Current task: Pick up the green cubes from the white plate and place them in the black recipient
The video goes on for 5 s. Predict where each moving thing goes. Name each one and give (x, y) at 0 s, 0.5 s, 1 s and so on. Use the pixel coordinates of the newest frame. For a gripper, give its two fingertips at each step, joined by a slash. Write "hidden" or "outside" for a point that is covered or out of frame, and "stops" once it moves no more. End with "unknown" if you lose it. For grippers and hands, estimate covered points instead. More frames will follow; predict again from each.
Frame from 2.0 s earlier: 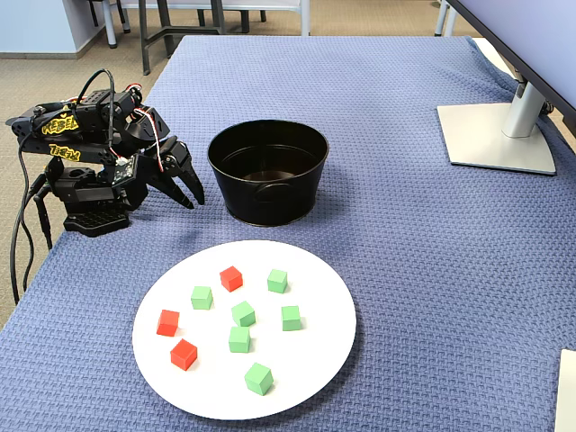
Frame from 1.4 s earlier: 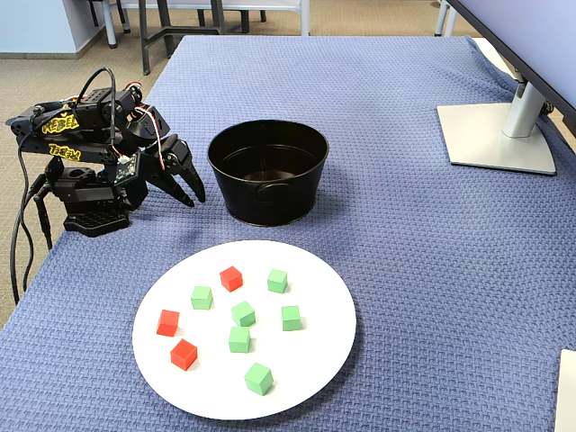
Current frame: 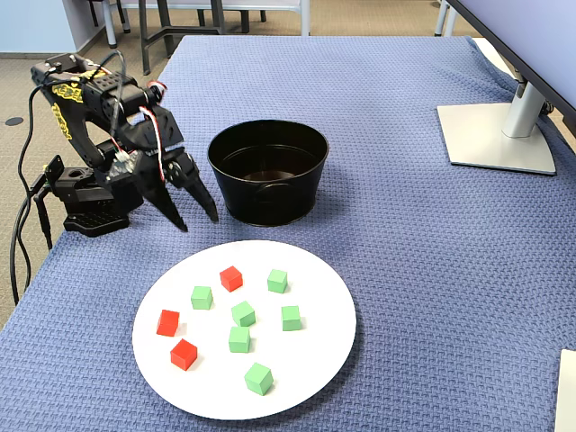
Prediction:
green cube: (202, 298) (202, 298) (202, 298) (202, 298) (202, 298) (201, 293) (196, 271) (192, 248) (215, 194) (255, 154) (267, 176)
gripper: (190, 235)/(207, 230) (187, 262)/(202, 258) (176, 277)/(192, 274) (178, 286)/(193, 287) (184, 300)/(201, 302) (194, 302)/(210, 303) (197, 301)/(202, 302) (186, 282)/(190, 282) (215, 197)/(219, 196) (251, 136)/(254, 135) (255, 157)/(283, 143)

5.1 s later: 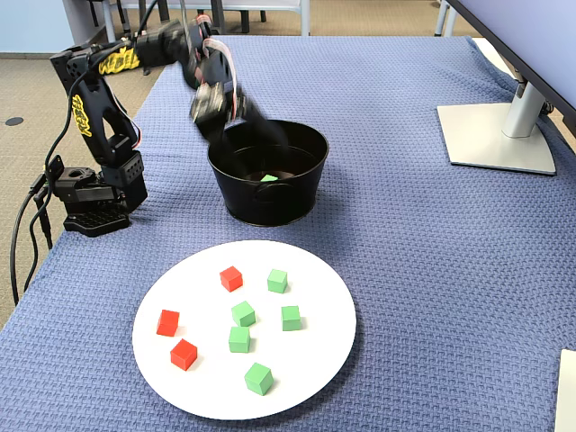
green cube: (277, 281) (277, 281) (277, 281) (277, 281) (277, 281) (277, 281) (278, 281) (278, 281) (271, 248) (264, 215) (256, 158)
gripper: (250, 181)/(279, 168) (229, 283)/(258, 265) (246, 293)/(269, 275) (278, 281)/(294, 263) (282, 285)/(295, 267) (283, 290)/(296, 272) (281, 294)/(294, 277) (280, 297)/(288, 285) (282, 295)/(283, 293) (277, 260)/(280, 258) (256, 163)/(258, 160)

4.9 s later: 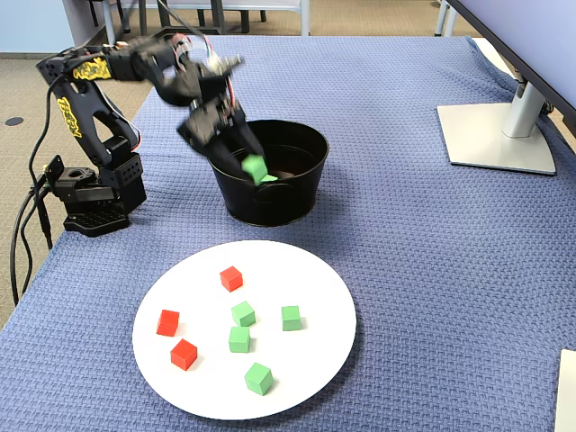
green cube: (255, 168) (262, 115) hidden hidden hidden hidden hidden hidden hidden hidden hidden
green cube: (243, 314) (243, 314) (243, 314) (243, 314) (243, 314) (243, 314) (243, 314) (243, 314) (243, 314) (242, 312) (240, 286)
gripper: (257, 182)/(260, 180) (268, 123)/(271, 117) (275, 134)/(290, 113) (268, 216)/(289, 202) (246, 284)/(266, 273) (241, 308)/(262, 295) (240, 319)/(261, 306) (241, 325)/(262, 311) (240, 329)/(261, 315) (239, 328)/(243, 326) (234, 300)/(238, 298)

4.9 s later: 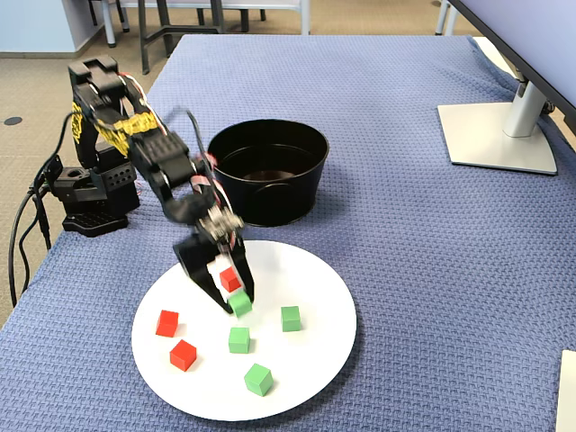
green cube: (239, 304) (243, 214) (278, 139) (265, 161) (260, 170) stops
gripper: (238, 317)/(242, 315) (244, 221)/(247, 219) (281, 147)/(283, 144) (282, 146)/(294, 127) (264, 241)/(285, 224) (237, 317)/(263, 301) (217, 344)/(244, 327) (221, 352)/(248, 335) (226, 359)/(254, 342) (232, 361)/(260, 344) (238, 362)/(265, 345)

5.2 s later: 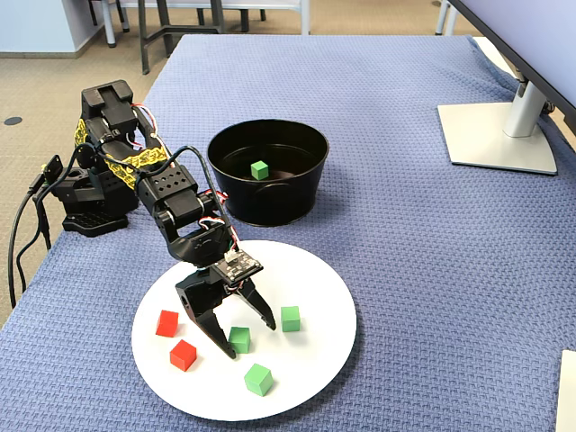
green cube: (239, 339) (241, 336) (242, 334) (243, 333) (243, 333) (238, 274) (248, 141) (259, 122) hidden hidden hidden
gripper: (239, 361)/(266, 344) (240, 355)/(267, 338) (239, 352)/(262, 337) (243, 348)/(254, 341) (243, 347)/(246, 345) (236, 285)/(240, 283) (250, 153)/(253, 150) (264, 132)/(266, 130) (276, 134)/(288, 123) (273, 244)/(300, 225) (270, 303)/(298, 282)

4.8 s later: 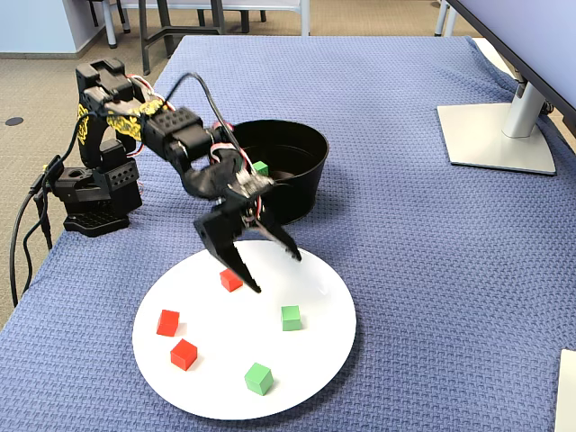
green cube: (291, 318) (291, 318) (291, 318) (291, 318) (291, 318) (288, 319) (285, 321) (284, 321) (282, 321) (275, 248) (268, 175)
gripper: (266, 294)/(295, 273) (272, 318)/(300, 298) (286, 320)/(311, 302) (282, 324)/(308, 308) (282, 329)/(303, 316) (282, 329)/(293, 322) (282, 329)/(293, 322) (283, 334)/(296, 326) (282, 334)/(285, 331) (252, 258)/(256, 256) (255, 148)/(258, 145)

